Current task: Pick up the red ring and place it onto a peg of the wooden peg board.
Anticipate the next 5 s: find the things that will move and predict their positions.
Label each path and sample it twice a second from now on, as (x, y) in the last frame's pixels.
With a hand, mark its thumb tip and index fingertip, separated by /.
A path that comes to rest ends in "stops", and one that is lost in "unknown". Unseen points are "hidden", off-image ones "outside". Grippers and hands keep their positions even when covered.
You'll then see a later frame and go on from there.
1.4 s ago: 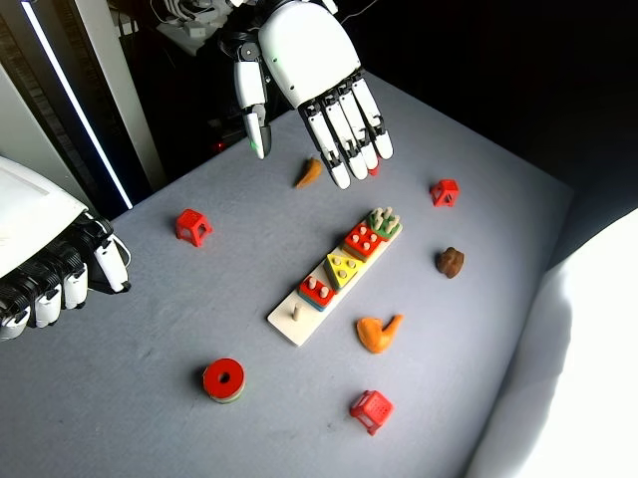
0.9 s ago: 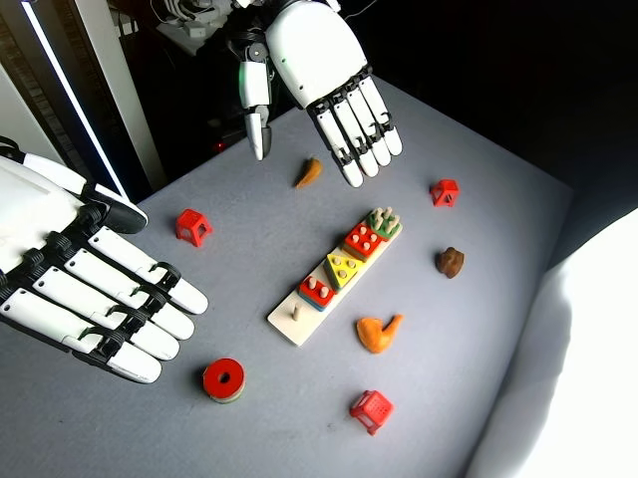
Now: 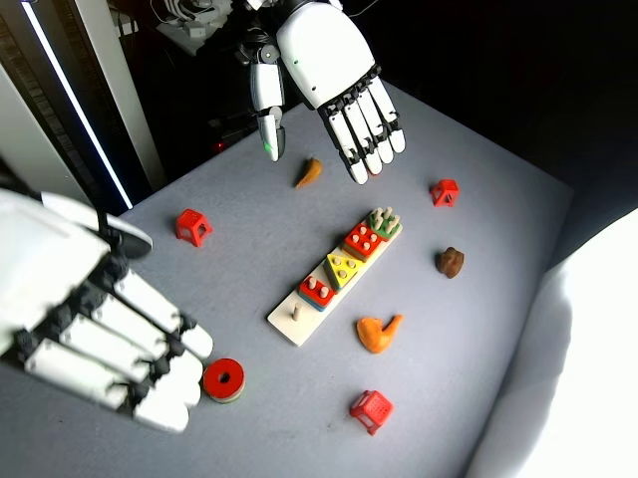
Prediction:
left robot hand: (148, 246)/(207, 350) (176, 288)/(229, 363) (204, 331)/(250, 376) (221, 359)/(264, 390) (220, 362)/(262, 391) (217, 365)/(247, 388) (239, 342)/(267, 361) (267, 312)/(296, 328) (287, 284)/(317, 298) (284, 290)/(314, 304) (282, 296)/(313, 310)

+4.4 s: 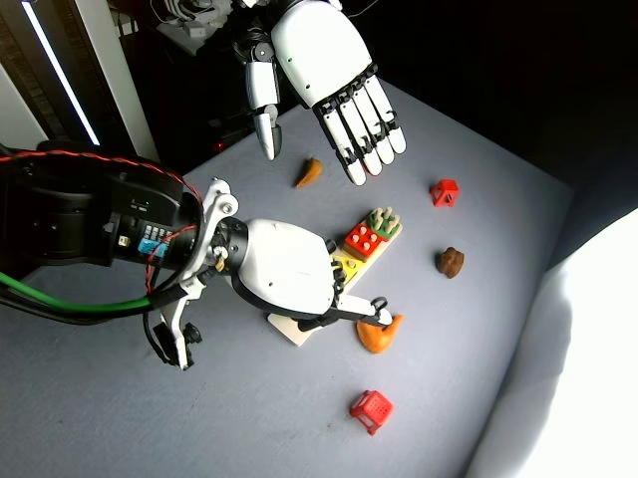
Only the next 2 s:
left robot hand: (284, 289)/(314, 303) (282, 294)/(313, 309) (285, 296)/(327, 311) (270, 284)/(329, 306) (238, 272)/(297, 304)

